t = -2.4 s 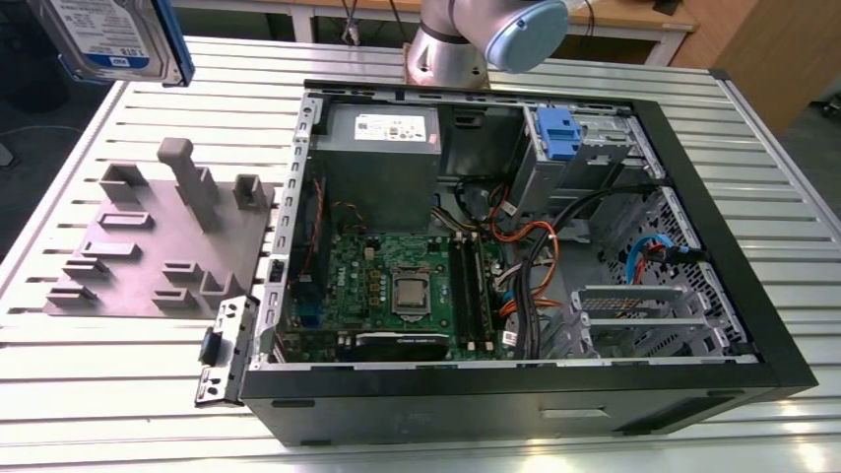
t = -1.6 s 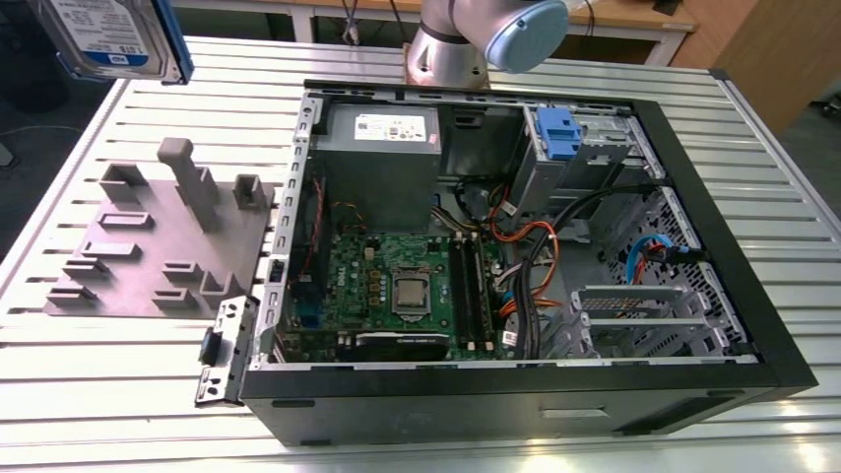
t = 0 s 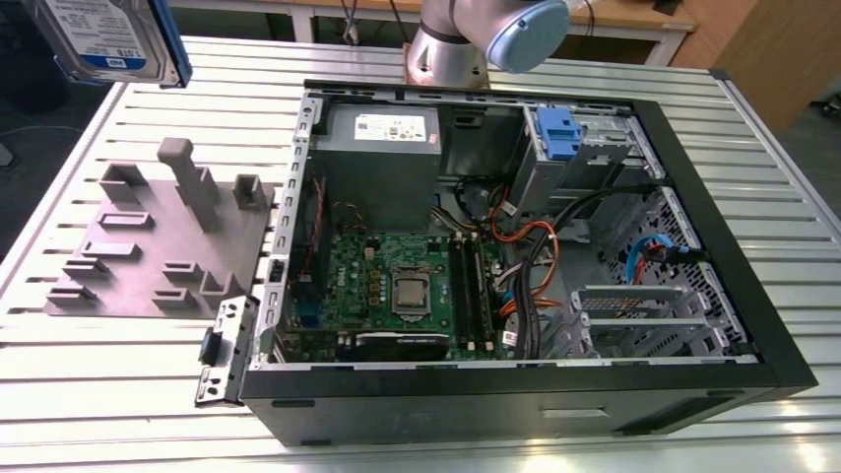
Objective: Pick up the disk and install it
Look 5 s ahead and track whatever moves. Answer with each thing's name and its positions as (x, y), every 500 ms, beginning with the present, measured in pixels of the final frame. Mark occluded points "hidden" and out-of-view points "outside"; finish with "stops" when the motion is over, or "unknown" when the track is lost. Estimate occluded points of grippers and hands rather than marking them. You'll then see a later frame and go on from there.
hard disk in blue caddy: (99, 22) (101, 22) (104, 22) (106, 22) (108, 22) (111, 22) (112, 22) (114, 22) (116, 22) stops

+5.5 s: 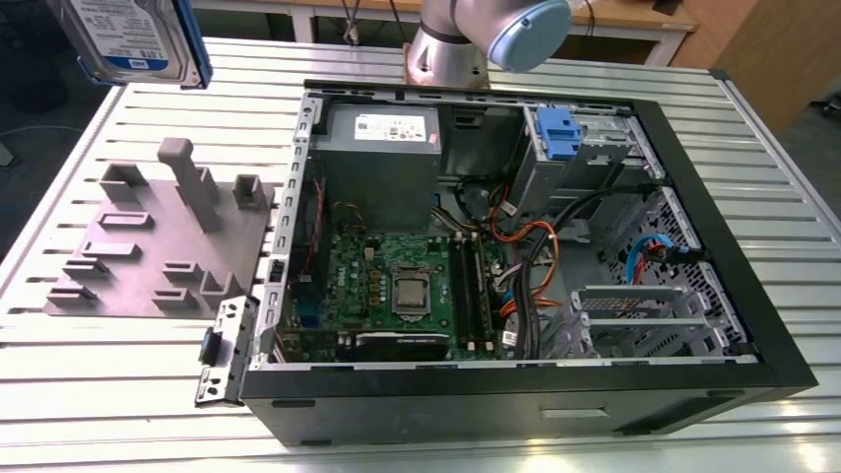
hard disk in blue caddy: (125, 22) (128, 24) (130, 26) (132, 28) (133, 30) (134, 32) (134, 33) (137, 33) (139, 33) stops

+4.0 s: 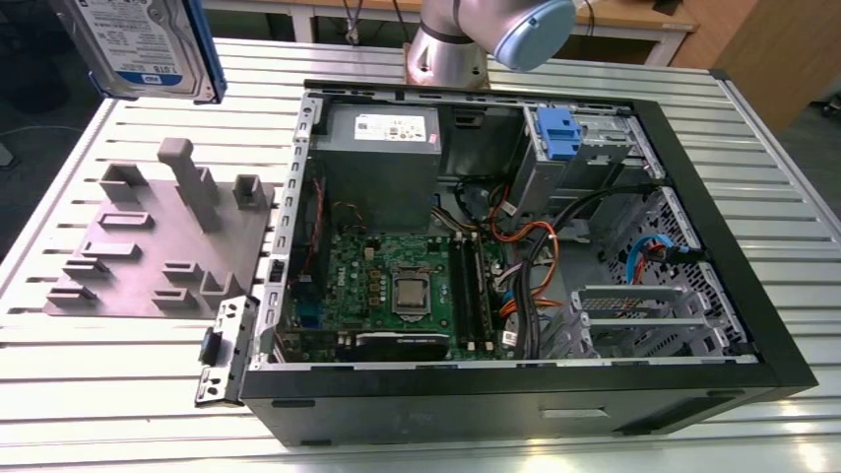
hard disk in blue caddy: (139, 33) (142, 33) (146, 33) (149, 33) (152, 33) (154, 33) (156, 33) (158, 33) stops

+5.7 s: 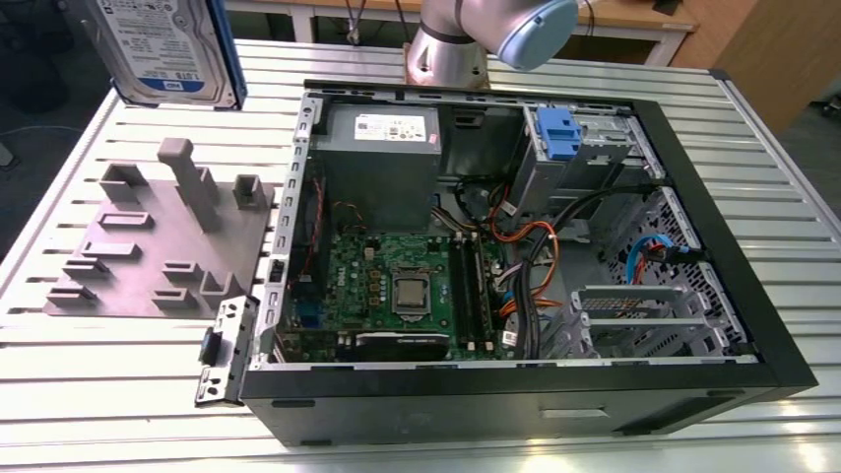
hard disk in blue caddy: (163, 37) (170, 37) (175, 37) (179, 38) (179, 40) (177, 42) (177, 42) (183, 42) (190, 42) (197, 42) (204, 42)

